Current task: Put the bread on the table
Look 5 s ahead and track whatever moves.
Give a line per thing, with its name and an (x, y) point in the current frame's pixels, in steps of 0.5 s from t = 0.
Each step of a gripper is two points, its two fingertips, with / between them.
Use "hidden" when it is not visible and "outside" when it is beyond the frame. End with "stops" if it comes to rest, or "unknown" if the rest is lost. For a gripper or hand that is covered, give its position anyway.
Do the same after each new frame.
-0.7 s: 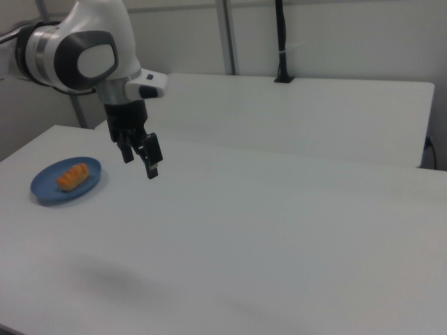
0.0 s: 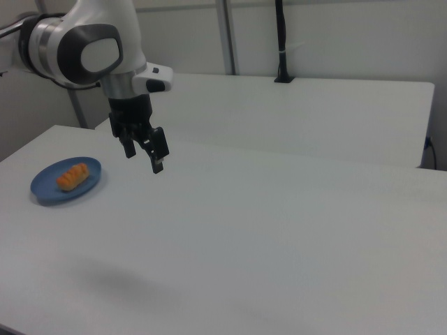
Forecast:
golden bread roll: (73, 177) (73, 177) (73, 177) (72, 176) (72, 176) (71, 175) (73, 167) (75, 152) (77, 137) (99, 127) (160, 174)
gripper: (157, 171)/(132, 157) (142, 143)/(116, 127) (117, 131)/(92, 118) (92, 143)/(71, 132) (76, 163)/(56, 155) (77, 179)/(58, 172) (70, 180)/(59, 176) (67, 178)/(64, 177) (70, 141)/(68, 140) (93, 121)/(91, 121) (145, 160)/(142, 159)

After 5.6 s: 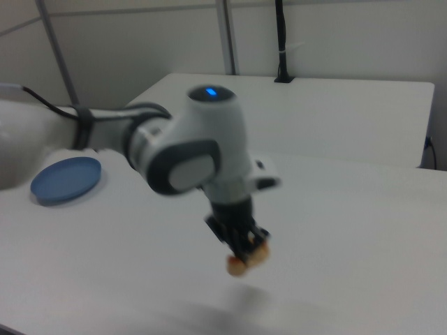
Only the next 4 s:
golden bread roll: (249, 255) (292, 297) (320, 324) stops
gripper: (240, 257)/(236, 255) (304, 316)/(300, 314) outside outside outside/(303, 330) outside/(304, 323) (296, 261)/(253, 246) (206, 179)/(172, 168) (167, 166)/(137, 157)

